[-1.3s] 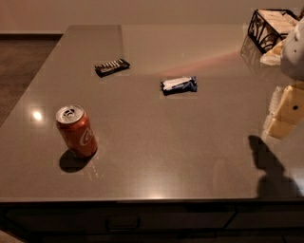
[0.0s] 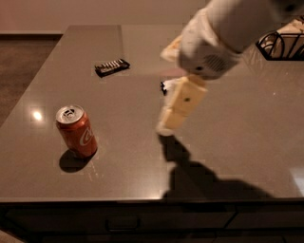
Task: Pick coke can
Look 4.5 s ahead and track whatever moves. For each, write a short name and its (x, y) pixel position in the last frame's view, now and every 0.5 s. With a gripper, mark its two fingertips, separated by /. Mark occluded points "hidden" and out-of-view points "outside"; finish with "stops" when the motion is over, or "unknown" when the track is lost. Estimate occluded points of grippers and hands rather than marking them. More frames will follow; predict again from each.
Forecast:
red coke can: (77, 132) (77, 132) (77, 132) (77, 132) (77, 132) (77, 132) (77, 132) (77, 130) (79, 121) (81, 114)
robot gripper: (164, 132)/(162, 56) (114, 151)/(117, 70) (63, 169)/(72, 84) (42, 173)/(54, 89) (40, 170)/(52, 88) (48, 163)/(59, 87) (55, 160)/(65, 88) (62, 150)/(68, 97) (66, 134)/(69, 97) (68, 125)/(70, 90)

